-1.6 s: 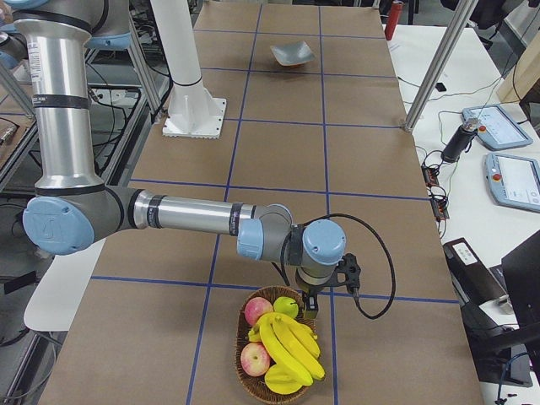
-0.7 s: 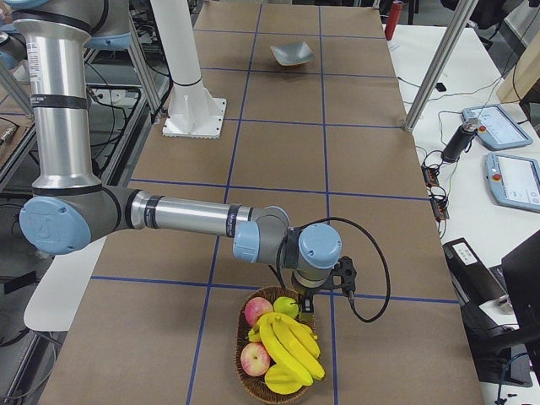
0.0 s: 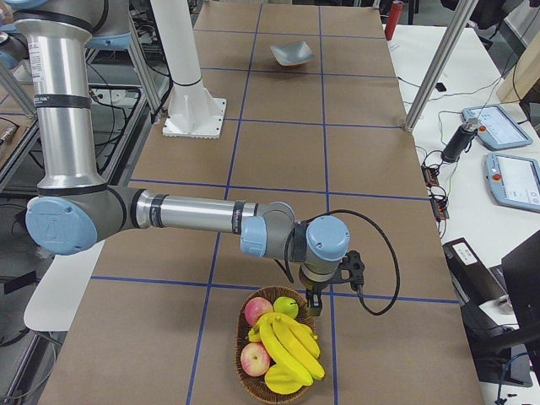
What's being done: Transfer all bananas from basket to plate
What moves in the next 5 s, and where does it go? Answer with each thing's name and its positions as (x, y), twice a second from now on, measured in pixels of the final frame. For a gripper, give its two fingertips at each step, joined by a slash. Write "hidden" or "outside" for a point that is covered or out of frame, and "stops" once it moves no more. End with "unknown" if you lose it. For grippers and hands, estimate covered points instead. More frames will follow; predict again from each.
robot's right gripper: (308, 275)/(311, 307) (311, 278)/(314, 310) (311, 279)/(313, 312) (311, 283)/(310, 315) (307, 294)/(301, 326) (303, 302)/(293, 332) (297, 308)/(285, 337) (292, 311)/(280, 339) (287, 315)/(276, 339) (284, 318)/(275, 337) (282, 319)/(274, 337)

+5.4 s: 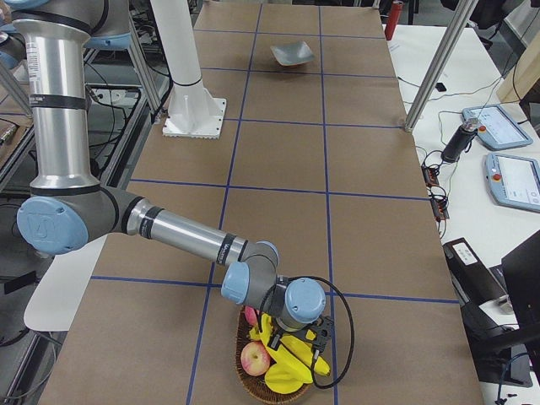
straighter yellow banana: (302, 348) (310, 349) (318, 350) (340, 313) (368, 261) (353, 183) (335, 127) (314, 89) (307, 78) (304, 74) (304, 72)
robot's left gripper: outside outside outside outside outside outside (322, 3)/(319, 9) (324, 29)/(323, 32) (313, 49)/(311, 48) (310, 56)/(306, 53) (305, 66)/(302, 61)
robot's right gripper: (281, 321)/(275, 334) (283, 321)/(278, 333) (291, 321)/(285, 333) (311, 307)/(306, 320) (335, 247)/(335, 258) (330, 167)/(331, 176) (307, 114)/(308, 121) (290, 82)/(291, 89) (283, 72)/(285, 79) stops

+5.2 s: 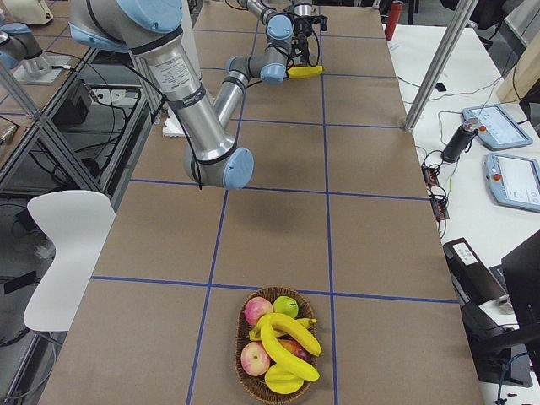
straighter yellow banana: (304, 72) (303, 71) (303, 71) (302, 72) (302, 72) (302, 73) (302, 73) (302, 73) (302, 73) (302, 71) (300, 60)
robot's left gripper: (305, 67)/(302, 63) (307, 71)/(305, 67) (306, 72)/(304, 69) (302, 77)/(300, 74) (301, 78)/(300, 76) (301, 78)/(300, 76) (300, 78)/(300, 77) (300, 78)/(300, 77) (300, 79)/(300, 77) (300, 79)/(300, 78) (298, 70)/(298, 70)
robot's right gripper: (281, 68)/(283, 76) (280, 67)/(282, 75) (279, 67)/(281, 74) (279, 67)/(281, 75) (279, 68)/(281, 75) (278, 69)/(280, 76) (279, 69)/(280, 76) (278, 66)/(281, 78) (279, 60)/(283, 80) (288, 61)/(291, 82) (307, 80)/(307, 101)

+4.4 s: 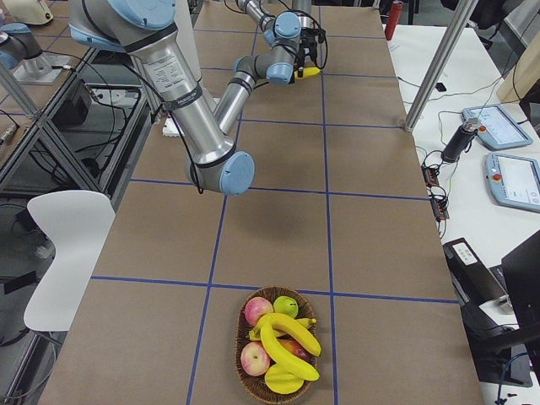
straighter yellow banana: (302, 73) (300, 61) (299, 51) (298, 43) (296, 47) (293, 52) stops
robot's left gripper: (300, 79)/(300, 78) (298, 72)/(298, 72) (301, 50)/(301, 50) (299, 44)/(300, 45) (297, 49)/(298, 50) (294, 54)/(294, 55) (294, 47)/(291, 51) (299, 33)/(298, 35) (306, 21)/(304, 25) (313, 12)/(310, 18) (316, 10)/(313, 17)
robot's right gripper: (287, 60)/(290, 81) (305, 78)/(305, 99) (316, 95)/(316, 117) (318, 103)/(319, 124) (319, 103)/(319, 124) (319, 103)/(320, 124) (319, 103)/(320, 124) (323, 108)/(324, 129) (336, 136)/(342, 156) (330, 187)/(336, 209) (317, 251)/(308, 279)

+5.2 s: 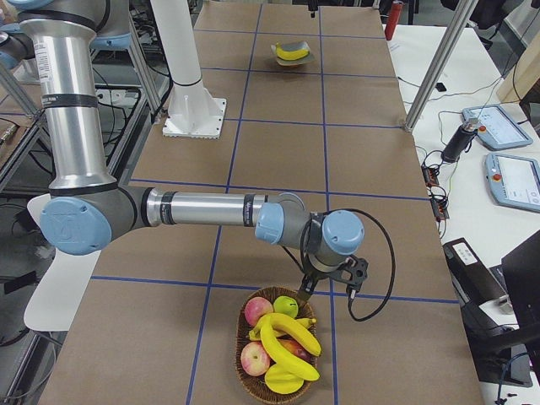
long curved yellow banana: (284, 354) (284, 354) (284, 354) (284, 354) (284, 354) (285, 355) (289, 353) (297, 349) (314, 322) (333, 235) (353, 147)
robot's left gripper: (316, 10)/(313, 17) (318, 10)/(314, 17) (319, 11)/(316, 18) (321, 12)/(318, 18) (322, 12)/(318, 19) (322, 13)/(318, 19) (321, 13)/(318, 19) (320, 15)/(317, 21) (319, 21)/(317, 26) (319, 33)/(319, 37) (315, 53)/(316, 54)
robot's right gripper: (314, 265)/(302, 293) (306, 288)/(288, 313) (292, 305)/(271, 328) (284, 313)/(263, 337) (280, 324)/(260, 349) (276, 326)/(257, 349) (269, 330)/(258, 344) (273, 330)/(263, 341) (293, 311)/(285, 324) (332, 233)/(329, 246) (332, 144)/(330, 154)

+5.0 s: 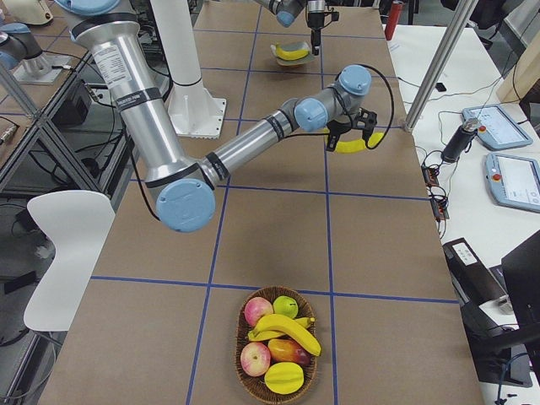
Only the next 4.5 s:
long curved yellow banana: (354, 144) (336, 114) (322, 97) (311, 90) (306, 89) (302, 88) (299, 88) stops
robot's left gripper: (314, 53)/(316, 55) (316, 62)/(318, 60) (308, 74)/(311, 66) (299, 82)/(301, 72) (299, 86)/(301, 76) (299, 90)/(301, 80) (297, 91)/(300, 82) (296, 94)/(299, 85) (296, 95)/(298, 88) (295, 96)/(296, 91)
robot's right gripper: (332, 142)/(329, 151) (314, 106)/(313, 115) (299, 94)/(299, 104) (289, 89)/(289, 99) (280, 87)/(280, 97) (278, 86)/(278, 95) (275, 86)/(275, 96) stops

